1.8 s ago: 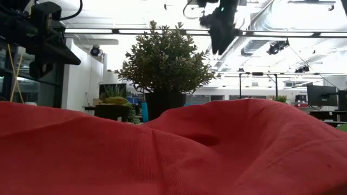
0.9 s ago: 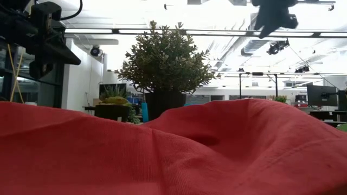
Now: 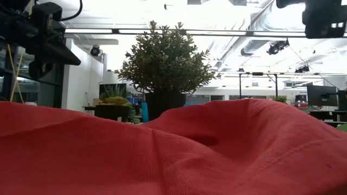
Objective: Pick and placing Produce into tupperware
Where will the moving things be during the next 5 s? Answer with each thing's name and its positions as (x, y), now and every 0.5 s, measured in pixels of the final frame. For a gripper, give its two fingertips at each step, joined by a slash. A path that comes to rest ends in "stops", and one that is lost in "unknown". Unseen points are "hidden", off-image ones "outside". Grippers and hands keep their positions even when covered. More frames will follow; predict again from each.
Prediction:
red toy vegetable with green leaves: (345, 133) (345, 133) (345, 133) (345, 133) (345, 133) hidden hidden hidden hidden hidden (338, 92)
robot's left gripper: (79, 63)/(79, 63) (74, 69)/(74, 69) (70, 74)/(70, 74) stops
robot's right gripper: (310, 15)/(311, 33) (318, 28)/(328, 46) (312, 46)/(330, 55) outside outside outside outside outside outside outside outside

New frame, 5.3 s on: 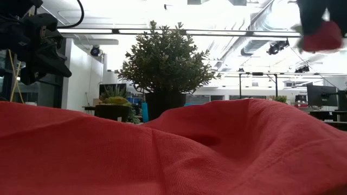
red toy vegetable with green leaves: (320, 37) (284, 6) hidden hidden hidden hidden hidden hidden hidden (250, 6) (234, 16)
robot's left gripper: (70, 74)/(70, 74) (70, 74)/(70, 74) (70, 74)/(70, 74) (70, 74)/(70, 74) (70, 74)/(70, 74) (70, 74)/(70, 74) (70, 74)/(70, 74) (71, 74)/(71, 74) (73, 74)/(73, 74) (80, 64)/(80, 64) (92, 15)/(92, 15)
robot's right gripper: (315, 37)/(336, 43) (281, 5)/(298, 11) outside outside outside outside outside outside outside (255, 4)/(258, 9) (234, 14)/(236, 19)

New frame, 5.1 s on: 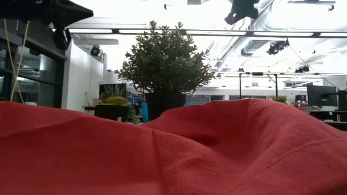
red toy vegetable with green leaves: (230, 19) (212, 40) (200, 50) hidden hidden hidden hidden hidden hidden hidden hidden
robot's left gripper: (92, 15)/(92, 15) (94, 21)/(94, 21) (94, 24)/(94, 24) (87, 5)/(87, 5) (82, 5)/(82, 5) (73, 4)/(73, 4) (78, 19)/(78, 19) (79, 26)/(79, 26) (80, 32)/(80, 32) (80, 38)/(80, 38) (81, 42)/(81, 42)
robot's right gripper: (230, 17)/(232, 23) (212, 37)/(214, 42) (195, 48)/(197, 54) (187, 64)/(189, 68) (183, 74)/(186, 78) (181, 75)/(184, 79) (180, 82)/(184, 86) (180, 82)/(183, 86) (181, 85)/(185, 88) (184, 95)/(187, 98) (184, 96)/(188, 98)

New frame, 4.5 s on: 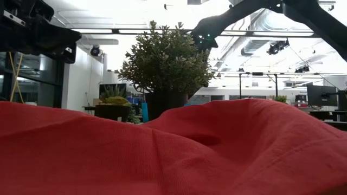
robot's left gripper: (80, 38)/(80, 38) (81, 42)/(81, 42) (81, 42)/(81, 42) (83, 44)/(83, 44) stops
robot's right gripper: (184, 95)/(187, 98) (184, 96)/(188, 98) (184, 94)/(189, 97) (188, 64)/(193, 69) (199, 28)/(203, 33) (212, 22)/(217, 29) (248, 28)/(252, 37) (254, 37)/(260, 46) (252, 45)/(261, 55) (245, 53)/(255, 60) (255, 51)/(268, 58)

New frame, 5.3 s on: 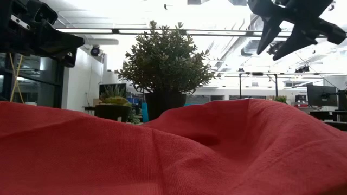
robot's right gripper: (259, 54)/(273, 59) (270, 64)/(286, 69) (273, 74)/(290, 80) (274, 54)/(286, 59) (315, 19)/(321, 28) outside (328, 72)/(329, 77) (324, 88)/(322, 92) (310, 101)/(309, 105) (309, 114)/(310, 119) (306, 128)/(308, 129)

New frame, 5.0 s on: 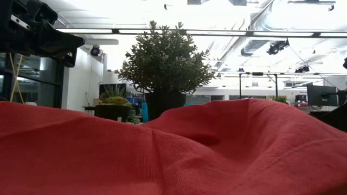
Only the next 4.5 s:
robot's right gripper: (306, 128)/(308, 129) (299, 133)/(304, 133) (289, 132)/(296, 132) (289, 133)/(295, 132) (286, 133)/(291, 132) (285, 133)/(289, 133) (285, 133)/(288, 133) (285, 131)/(286, 131) (287, 112)/(288, 112) (290, 60)/(290, 63)

